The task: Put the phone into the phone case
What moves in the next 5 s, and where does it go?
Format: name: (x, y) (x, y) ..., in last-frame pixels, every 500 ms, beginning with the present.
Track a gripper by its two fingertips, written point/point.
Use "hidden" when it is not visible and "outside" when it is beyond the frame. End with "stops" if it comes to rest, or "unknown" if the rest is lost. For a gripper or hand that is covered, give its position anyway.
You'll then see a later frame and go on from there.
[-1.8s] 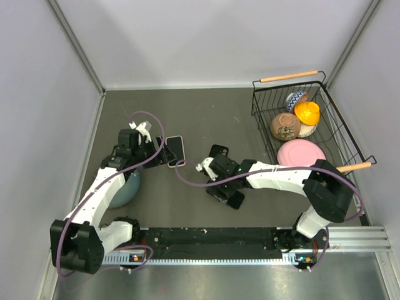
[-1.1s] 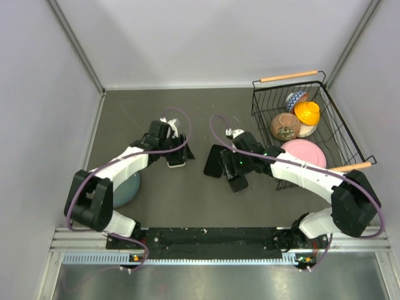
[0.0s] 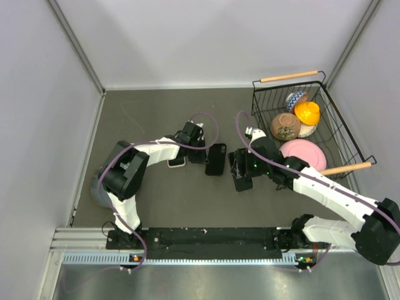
black phone: (241, 171) (240, 170) (234, 169) (220, 166) (217, 167) (216, 172) (216, 177) stops
black phone case: (216, 159) (215, 177) (216, 177) stops
robot's left gripper: (208, 162)/(208, 162) (206, 180)/(207, 180) (191, 169)/(208, 163) (157, 160)/(175, 151) (162, 162)/(178, 154) (164, 164)/(180, 156) (165, 166)/(180, 158) (166, 167)/(182, 159) (168, 167)/(182, 158) (171, 166)/(184, 158) (171, 168)/(184, 160)
robot's right gripper: (234, 170)/(248, 168) (234, 169)/(248, 167) (228, 168)/(241, 167) (213, 164)/(227, 165) (209, 165)/(223, 167) (210, 172)/(224, 172) (208, 175)/(222, 175) (209, 175)/(226, 175) stops

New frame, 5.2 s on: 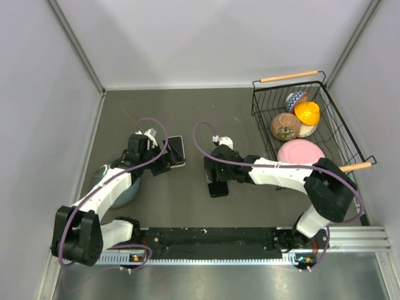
black phone: (216, 179) (216, 179) (216, 179) (216, 179) (216, 179) (217, 179) (216, 180) (211, 183) stops
black phone case: (216, 180) (216, 180) (216, 180) (216, 180) (216, 180) (217, 180) (216, 181) (211, 184) stops
robot's left gripper: (170, 168)/(184, 160) (170, 167)/(184, 159) (170, 167)/(184, 159) (170, 167)/(184, 159) (171, 168)/(184, 160) (171, 168)/(184, 160) (172, 170)/(185, 162) (176, 173)/(187, 167) (191, 181)/(198, 178) (198, 181)/(201, 179) (199, 180)/(200, 180)
robot's right gripper: (208, 177)/(227, 173) (209, 177)/(228, 172) (210, 177)/(225, 173) (210, 178)/(228, 174) (206, 177)/(225, 172) (209, 178)/(225, 174) (210, 178)/(223, 175) (202, 183)/(219, 180) (205, 186)/(222, 184) (203, 185)/(218, 183) (204, 182)/(217, 183)

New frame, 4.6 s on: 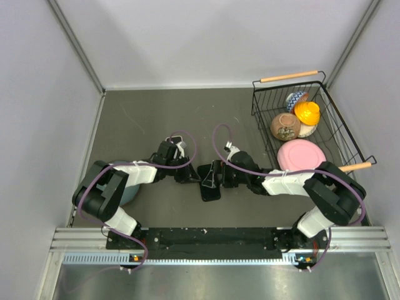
black phone: (209, 182) (208, 183) (207, 183) (205, 181) (201, 172) (200, 169) (200, 170) (200, 173) (199, 174) (200, 173) (200, 171)
black phone case: (209, 183) (208, 183) (207, 183) (205, 181) (201, 172) (200, 169) (200, 170) (200, 173) (199, 174) (200, 173) (200, 171)
robot's left gripper: (199, 180)/(200, 179) (199, 180)/(199, 180) (198, 181)/(198, 181) (184, 172)/(194, 168) (177, 151)/(184, 149) (184, 153)/(185, 153) (186, 154)/(186, 154) (187, 158)/(187, 157) (188, 157)/(188, 157) (188, 156)/(189, 155) (187, 156)/(187, 153)
robot's right gripper: (203, 183)/(217, 183) (205, 182)/(216, 183) (204, 183)/(209, 184) (209, 185)/(209, 185) (205, 175)/(205, 175) (203, 171)/(203, 171) (202, 172)/(202, 171) (201, 171)/(201, 171) (201, 172)/(200, 171) (201, 166)/(200, 166) (201, 165)/(201, 165)

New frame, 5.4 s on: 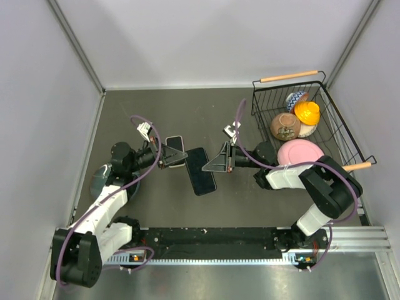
robot's left gripper: (187, 154)/(187, 154) (190, 156)/(190, 156) (198, 162)/(198, 162) (200, 169)/(201, 169) stops
robot's right gripper: (202, 167)/(202, 167) (201, 167)/(201, 167) (201, 162)/(201, 162) (208, 150)/(207, 150) (209, 153)/(208, 152) (210, 156)/(210, 155) (210, 160)/(211, 159) (210, 161)/(211, 158) (207, 161)/(208, 158) (207, 156)/(208, 156) (207, 156)/(208, 155)

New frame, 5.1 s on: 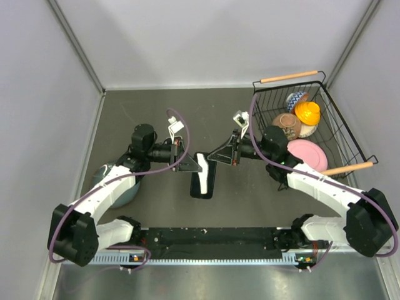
black phone: (203, 175) (204, 175) (204, 174) (202, 175) (201, 177) (201, 179) (201, 177) (201, 169) (200, 166) (199, 163) (195, 151)
black phone case: (203, 175) (204, 175) (204, 174) (202, 175) (201, 177) (201, 179) (201, 177) (201, 169) (200, 166) (199, 163) (195, 151)
robot's left gripper: (202, 169)/(202, 169) (202, 167)/(203, 167) (201, 166)/(201, 166) (196, 158)/(197, 159) (192, 157)/(194, 158) (189, 159)/(193, 161) (195, 164)/(195, 164) (192, 156)/(192, 156) (192, 155)/(192, 155) (180, 150)/(188, 148) (164, 152)/(177, 151)
robot's right gripper: (207, 156)/(208, 156) (205, 157)/(206, 154) (204, 156)/(204, 156) (202, 161)/(202, 161) (200, 160)/(200, 160) (199, 161)/(199, 161) (198, 160)/(199, 159) (202, 171)/(203, 169) (204, 170)/(204, 170) (203, 164)/(203, 164) (198, 153)/(199, 153)

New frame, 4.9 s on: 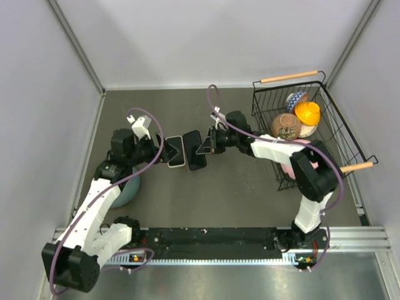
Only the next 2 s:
black phone: (194, 151) (201, 152) stops
black phone case: (194, 151) (201, 152) stops
robot's left gripper: (165, 152)/(178, 151) (161, 151)/(175, 151) (162, 152)/(175, 152) (170, 143)/(183, 145) (174, 145)/(184, 150)
robot's right gripper: (198, 152)/(198, 152) (202, 153)/(205, 153) (204, 152)/(211, 153) (216, 137)/(233, 133) (236, 145)/(253, 142)

